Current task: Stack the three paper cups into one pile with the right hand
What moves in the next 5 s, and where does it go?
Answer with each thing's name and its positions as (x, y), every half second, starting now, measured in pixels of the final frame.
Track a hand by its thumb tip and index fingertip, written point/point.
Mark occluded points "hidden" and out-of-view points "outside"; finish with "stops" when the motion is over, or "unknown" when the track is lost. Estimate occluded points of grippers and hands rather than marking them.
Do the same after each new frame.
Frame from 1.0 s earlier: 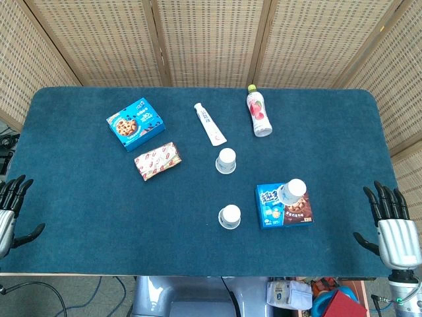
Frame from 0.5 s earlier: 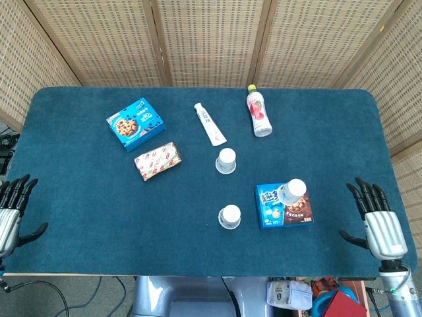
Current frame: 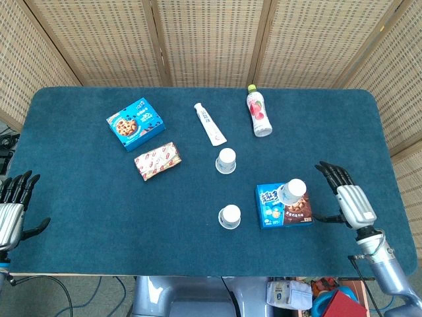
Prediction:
white paper cup: (291, 192) (291, 192) (291, 192) (289, 190) (266, 171) (237, 159) (231, 153) (230, 152) (226, 160) stops
right robot hand: (314, 217)/(316, 166) (299, 206)/(299, 167) (293, 200)/(293, 173) (291, 197)/(291, 175) (268, 180)/(266, 157) (238, 167)/(236, 144) (231, 159)/(230, 138) (229, 158)/(229, 137) (228, 173)/(224, 138) (229, 197)/(216, 153) (233, 235)/(210, 202)

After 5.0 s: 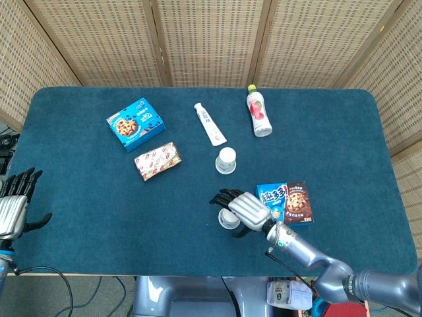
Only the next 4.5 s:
white paper cup: (229, 217) (229, 217) (228, 217) (226, 196) (241, 155) (238, 153) (231, 153) (227, 159) stops
right robot hand: (233, 235)/(210, 202) (237, 230)/(219, 203) (235, 226)/(223, 204) (232, 205)/(224, 183) (243, 163)/(243, 141) (239, 160)/(239, 139) (233, 160)/(233, 139) (232, 165)/(228, 126) (257, 178)/(251, 130) (316, 215)/(314, 169)

